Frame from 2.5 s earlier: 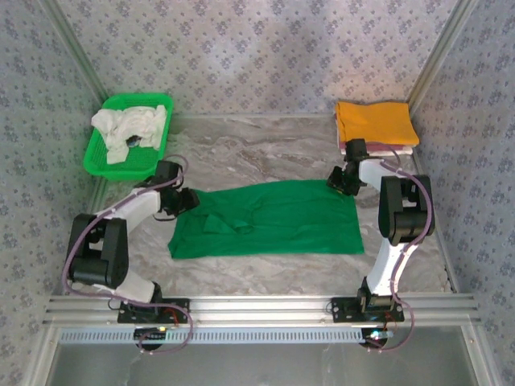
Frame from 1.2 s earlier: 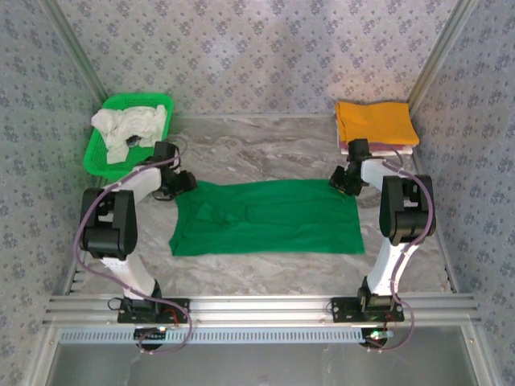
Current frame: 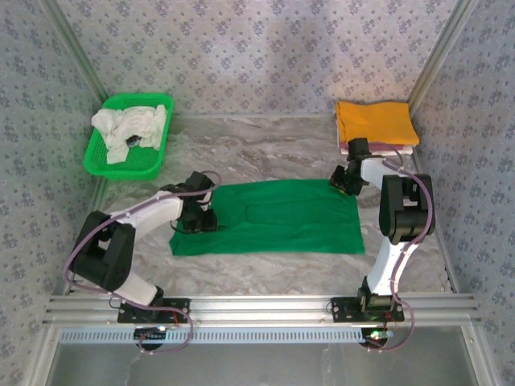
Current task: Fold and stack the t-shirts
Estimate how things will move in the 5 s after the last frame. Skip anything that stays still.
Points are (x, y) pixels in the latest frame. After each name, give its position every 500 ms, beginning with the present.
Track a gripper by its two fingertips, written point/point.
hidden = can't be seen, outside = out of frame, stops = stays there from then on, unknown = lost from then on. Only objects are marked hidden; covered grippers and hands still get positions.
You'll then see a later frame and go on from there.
robot's left gripper: (206, 230)/(212, 229) (208, 197)/(212, 196) (214, 198)/(216, 198) (210, 211)/(212, 211) (208, 211)/(211, 210) stops
robot's right gripper: (333, 186)/(341, 190) (336, 188)/(345, 192) (339, 194)/(348, 197) (338, 195)/(344, 197) (344, 197)/(344, 197) (345, 197)/(351, 200) (343, 202)/(347, 204) (347, 201)/(348, 201) (348, 202)/(350, 203) (343, 199)/(350, 202) (336, 197)/(344, 202)

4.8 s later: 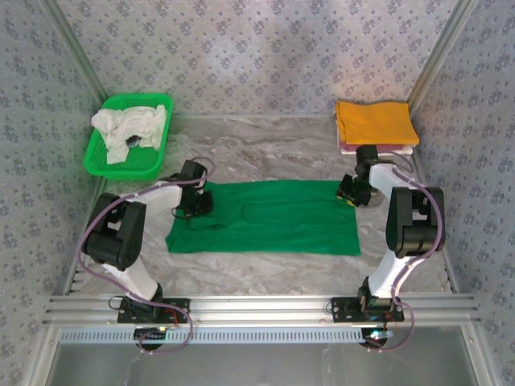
green t-shirt: (264, 217) (264, 217) (264, 217) (264, 218) (264, 220) (265, 221) (265, 221) (265, 219) (266, 210) (265, 205) (266, 203)
robot's left gripper: (206, 210)/(208, 209) (207, 209)/(208, 209) (207, 209)/(208, 209) (208, 209)/(208, 209) (204, 212)/(204, 212) (203, 207)/(203, 207) (196, 220)/(204, 218) (201, 208)/(206, 206) (216, 171)/(221, 170) (234, 142)/(239, 141) (200, 157)/(206, 155)
robot's right gripper: (340, 197)/(347, 201) (337, 197)/(340, 199) (341, 194)/(341, 195) (347, 202)/(347, 202) (345, 205)/(351, 208) (339, 190)/(348, 193) (335, 191)/(343, 194) (334, 194)/(341, 196) (338, 209)/(345, 212) (315, 235)/(323, 239) (296, 181)/(306, 184)

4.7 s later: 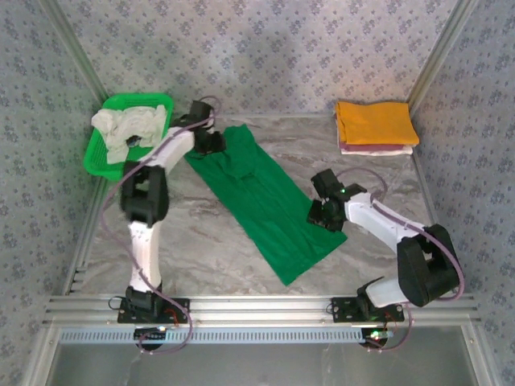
green t-shirt: (265, 203) (268, 203) (270, 193) (269, 184) (268, 183) (264, 183) (258, 183) stops
robot's left gripper: (215, 149)/(222, 147) (208, 176)/(212, 175) (220, 162)/(222, 161) (232, 139)/(236, 137) (222, 163)/(225, 162) (244, 199)/(244, 199) (222, 198)/(224, 198) (209, 221)/(220, 217) (214, 243)/(223, 239) (221, 242)/(228, 239) (226, 243)/(227, 242)
robot's right gripper: (313, 221)/(324, 225) (285, 169)/(293, 171) (293, 173)/(301, 175) (293, 182)/(301, 185) (297, 182)/(299, 182) (296, 205)/(296, 205) (281, 210)/(283, 210) (291, 220)/(303, 224) (296, 236)/(307, 241) (291, 238)/(302, 242) (291, 240)/(295, 242)

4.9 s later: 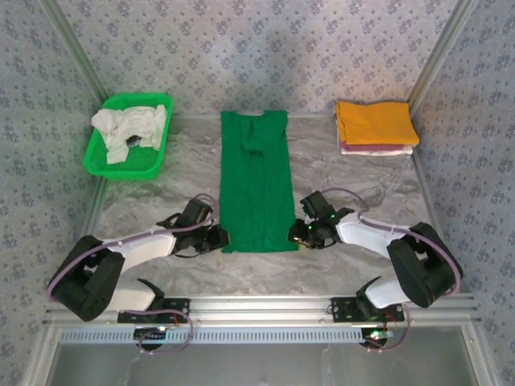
green t-shirt: (257, 183) (257, 185) (258, 182) (258, 179) (258, 174) (258, 171) (256, 174) (254, 177) (252, 179) stops
robot's left gripper: (225, 243)/(228, 242) (225, 245)/(225, 245) (221, 259)/(221, 259) (220, 218)/(220, 218) (226, 192)/(226, 192) (218, 153)/(224, 151) (231, 184)/(237, 183) (237, 206)/(241, 206) (218, 214)/(226, 212) (209, 227)/(217, 224) (216, 223)/(216, 223)
robot's right gripper: (290, 239)/(297, 242) (292, 245)/(293, 245) (296, 258)/(297, 258) (296, 221)/(296, 221) (296, 199)/(296, 199) (290, 156)/(296, 160) (287, 187)/(292, 189) (282, 206)/(284, 206) (284, 207)/(293, 210) (285, 219)/(296, 222) (284, 222)/(285, 222)

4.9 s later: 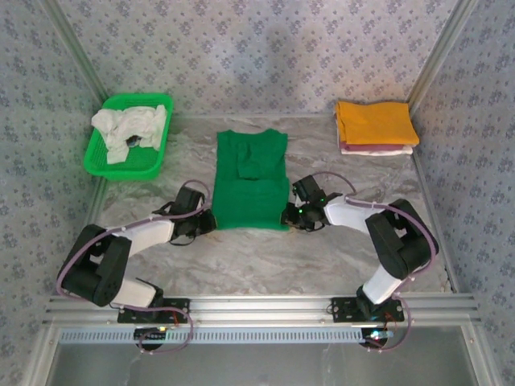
green t-shirt: (251, 180) (253, 194) (254, 202) (251, 189) (251, 187) (252, 183) stops
robot's left gripper: (212, 225)/(214, 224) (214, 225)/(214, 225) (208, 246)/(208, 246) (206, 191)/(206, 191) (210, 168)/(210, 168) (200, 151)/(211, 149) (229, 157)/(235, 156) (220, 157)/(227, 155) (231, 173)/(240, 172) (223, 191)/(232, 190) (223, 190)/(232, 189)
robot's right gripper: (283, 221)/(287, 223) (287, 217)/(288, 218) (295, 242)/(295, 242) (293, 187)/(293, 187) (287, 169)/(288, 169) (286, 148)/(295, 153) (269, 165)/(272, 166) (279, 159)/(284, 162) (281, 170)/(294, 176) (280, 180)/(294, 185) (280, 178)/(289, 183)

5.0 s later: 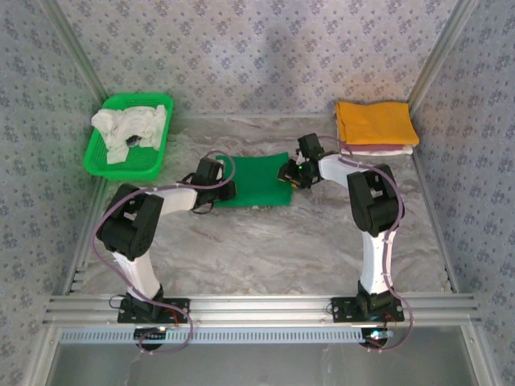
green t-shirt: (253, 180) (256, 177) (280, 162) (317, 137) (350, 119) (367, 113) (370, 117) (371, 121) stops
robot's left gripper: (223, 190)/(232, 189) (217, 187)/(234, 185) (206, 165)/(229, 163) (207, 176)/(230, 174) (208, 185)/(231, 183) (208, 183)/(232, 181) (206, 180)/(231, 179) (189, 168)/(216, 166) (153, 181)/(183, 179) (145, 191)/(173, 188) (144, 183)/(171, 181)
robot's right gripper: (279, 178)/(288, 183) (277, 178)/(278, 178) (308, 150)/(309, 151) (345, 123)/(347, 122) (369, 102)/(370, 101) (389, 94)/(391, 94) (400, 98)/(408, 98) (403, 108)/(431, 115) (349, 165)/(380, 167) (343, 189)/(372, 190) (344, 185)/(372, 186)

